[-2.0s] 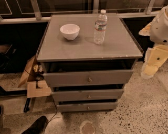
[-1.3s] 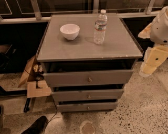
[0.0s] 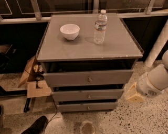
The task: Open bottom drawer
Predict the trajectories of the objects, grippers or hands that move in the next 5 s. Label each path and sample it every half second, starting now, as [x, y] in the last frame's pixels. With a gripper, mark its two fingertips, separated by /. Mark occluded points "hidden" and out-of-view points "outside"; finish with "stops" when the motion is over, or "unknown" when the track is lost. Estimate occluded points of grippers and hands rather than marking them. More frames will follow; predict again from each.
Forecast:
robot gripper with yellow fingers: [125, 97]/[126, 99] [125, 99]/[126, 101] [124, 104]/[125, 107] [118, 108]/[119, 111] [111, 113]/[112, 115] [111, 115]/[112, 118] [110, 118]/[111, 120] [107, 118]/[109, 121] [105, 118]/[106, 120] [104, 115]/[105, 120] [105, 108]/[106, 123]

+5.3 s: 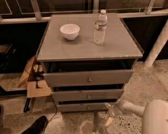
robot gripper with yellow fingers: [105, 103]/[106, 125] [105, 102]/[105, 124] [105, 100]/[105, 122] [105, 100]/[104, 121] [105, 100]/[104, 119] [106, 100]/[104, 118] [106, 100]/[104, 118] [106, 100]/[104, 118] [106, 100]/[105, 118] [107, 101]/[106, 119] [108, 101]/[107, 120]

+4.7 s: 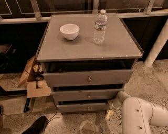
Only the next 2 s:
gray wooden drawer with knob: [87, 107] [87, 107] [87, 108] [87, 110] [88, 112]
robot gripper with yellow fingers: [108, 101]/[106, 119] [108, 101]/[107, 120] [109, 103]/[109, 122] [112, 107]/[113, 125] [115, 111]/[117, 128]

